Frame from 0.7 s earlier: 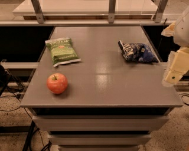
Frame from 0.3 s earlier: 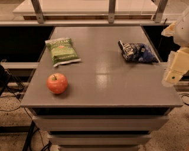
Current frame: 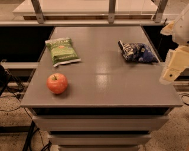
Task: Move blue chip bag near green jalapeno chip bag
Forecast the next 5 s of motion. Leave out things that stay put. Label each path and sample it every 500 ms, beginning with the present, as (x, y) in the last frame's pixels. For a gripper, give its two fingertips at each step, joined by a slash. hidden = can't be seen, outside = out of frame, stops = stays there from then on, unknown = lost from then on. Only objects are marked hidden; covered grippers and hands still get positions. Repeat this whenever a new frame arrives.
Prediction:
blue chip bag: (138, 53) (138, 53) (138, 53) (138, 53) (138, 53) (138, 53) (137, 55) (137, 56) (137, 55) (139, 52) (140, 42)
robot gripper: (164, 82)/(161, 32) (155, 75)/(151, 30) (147, 72)/(144, 32) (142, 71)/(141, 35) (140, 72)/(140, 39) (138, 72)/(138, 44) (137, 69)/(138, 48) (136, 65)/(137, 52) (137, 62)/(138, 54) (139, 58)/(139, 52) (141, 47)/(141, 42)

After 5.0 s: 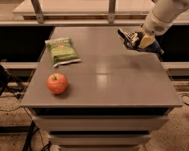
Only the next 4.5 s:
blue chip bag: (140, 42) (140, 37) (127, 34) (108, 32) (91, 31) (82, 31) (77, 30) (75, 29) (75, 36) (76, 43)
robot gripper: (141, 47)/(141, 42) (141, 43)/(141, 37) (130, 39)/(130, 33) (113, 37)/(112, 31) (97, 36)/(96, 30) (86, 36)/(85, 30) (81, 35)/(81, 29) (79, 34)/(78, 28) (79, 37)/(77, 24) (80, 41)/(76, 19)

